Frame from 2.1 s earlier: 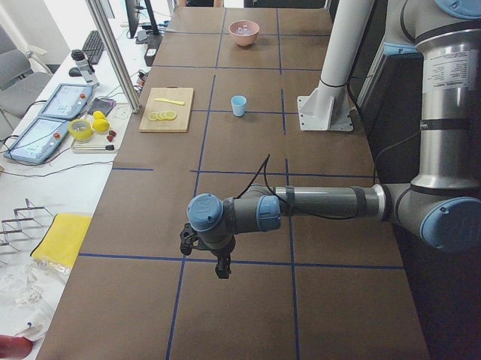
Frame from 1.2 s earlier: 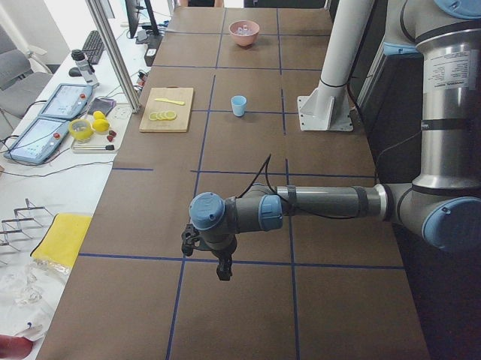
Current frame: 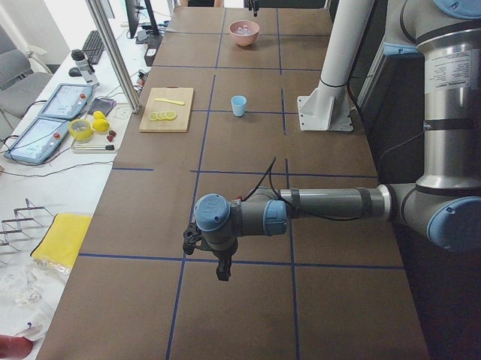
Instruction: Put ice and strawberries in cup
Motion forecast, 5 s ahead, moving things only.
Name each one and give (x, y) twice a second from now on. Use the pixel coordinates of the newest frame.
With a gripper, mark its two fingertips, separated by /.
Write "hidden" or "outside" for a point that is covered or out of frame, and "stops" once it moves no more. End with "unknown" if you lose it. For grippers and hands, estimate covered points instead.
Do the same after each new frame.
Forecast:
clear ice cube: (247, 31) (247, 31) (247, 31) (247, 31) (247, 31) (247, 31) (248, 30) (248, 29) (248, 34) (247, 44) (246, 55)
right gripper: (256, 16)/(255, 13) (253, 20)/(253, 17) (251, 23)/(251, 20) (251, 25)/(250, 22) (251, 27)/(249, 24) (250, 29)/(249, 26) (250, 28)/(248, 26) (249, 28)/(248, 26) (248, 33)/(247, 32) (248, 45)/(246, 43) (247, 56)/(245, 54)

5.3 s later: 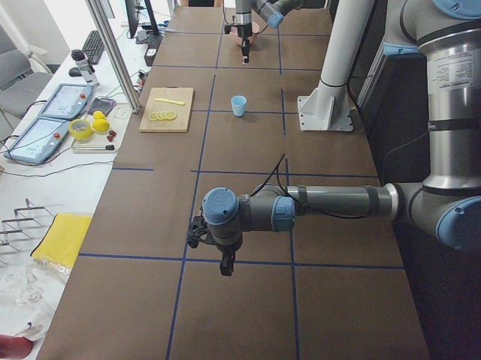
clear ice cube: (246, 61) (243, 86) (242, 93) (240, 97) hidden hidden hidden hidden hidden hidden hidden
right gripper: (247, 62)/(245, 60) (244, 87)/(242, 85) (242, 94)/(241, 92) (242, 94)/(240, 91) (244, 76)/(243, 73) (246, 59)/(246, 55) (248, 42)/(248, 38) (247, 30)/(247, 27) stops

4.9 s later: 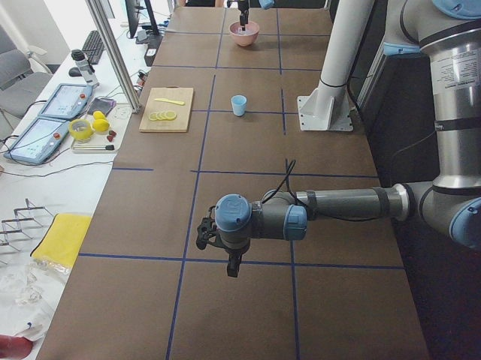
clear ice cube: (245, 32) (245, 32) (245, 32) (245, 32) (245, 32) (245, 32) (245, 31) (244, 27) (242, 30) (240, 58) (238, 86)
right gripper: (243, 31)/(243, 28) (244, 32)/(244, 29) (245, 33)/(245, 30) (246, 33)/(245, 31) (246, 33)/(245, 31) (245, 33)/(245, 31) (245, 31)/(245, 29) (243, 27)/(245, 26) (240, 30)/(243, 30) (238, 58)/(242, 57) (236, 86)/(240, 85)

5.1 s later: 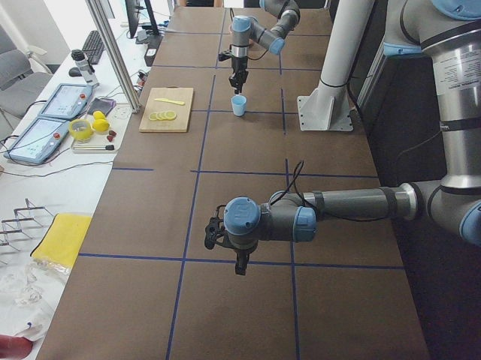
right gripper: (236, 93)/(240, 92) (234, 86)/(240, 84) (232, 79)/(240, 75) (237, 60)/(244, 56) (243, 39)/(247, 35) (243, 33)/(246, 30) (243, 27)/(245, 24) (243, 29)/(244, 26) stops

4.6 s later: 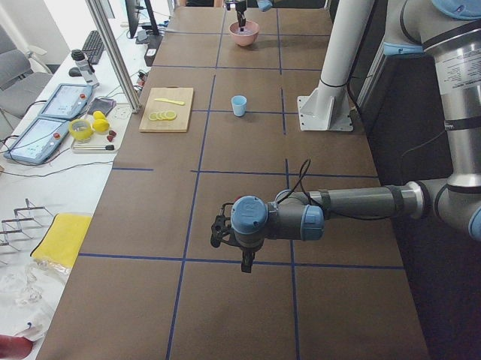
clear ice cube: (242, 31) (242, 31) (242, 32) (244, 36) (245, 40) (244, 58) (241, 86) (240, 94) hidden hidden hidden
left gripper: (247, 272)/(247, 265) (247, 272)/(247, 265) (246, 271)/(246, 264) (245, 268)/(245, 261) (245, 265)/(245, 258) (245, 264)/(245, 257) (245, 265)/(245, 259) (245, 265)/(245, 259) (244, 258)/(244, 251) (242, 242)/(242, 236) (240, 226)/(240, 220)
right gripper: (241, 31)/(243, 29) (241, 31)/(243, 29) (241, 32)/(243, 30) (242, 37)/(245, 35) (244, 41)/(247, 40) (242, 59)/(246, 58) (239, 87)/(243, 86) (238, 93)/(243, 91) (238, 85)/(244, 83) (241, 65)/(248, 62) (244, 45)/(251, 42)

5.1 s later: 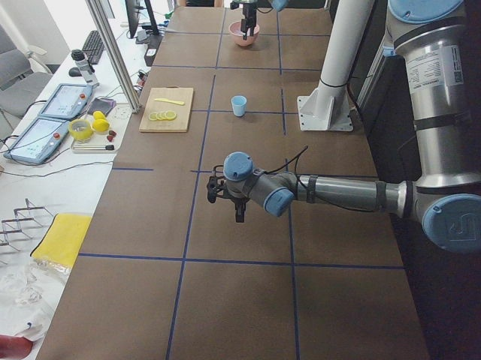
red strawberry: hidden hidden hidden hidden (238, 198) (237, 189) (236, 147) (236, 116) (237, 100) (237, 91) hidden
left gripper: (240, 222)/(240, 216) (241, 217)/(239, 211) (242, 212)/(239, 206) (242, 209)/(239, 202) (243, 204)/(238, 197) (242, 193)/(237, 187) (241, 151)/(236, 145) (241, 120)/(236, 115) (241, 103)/(237, 99) (242, 95)/(237, 91) (243, 100)/(239, 96)
right gripper: (244, 40)/(252, 36) (247, 37)/(254, 33) (250, 34)/(256, 29) (251, 32)/(257, 28) (251, 32)/(257, 28) (251, 32)/(257, 28) (252, 29)/(258, 25) (252, 27)/(258, 22) (252, 25)/(258, 21) (252, 23)/(258, 19) (252, 21)/(258, 17)

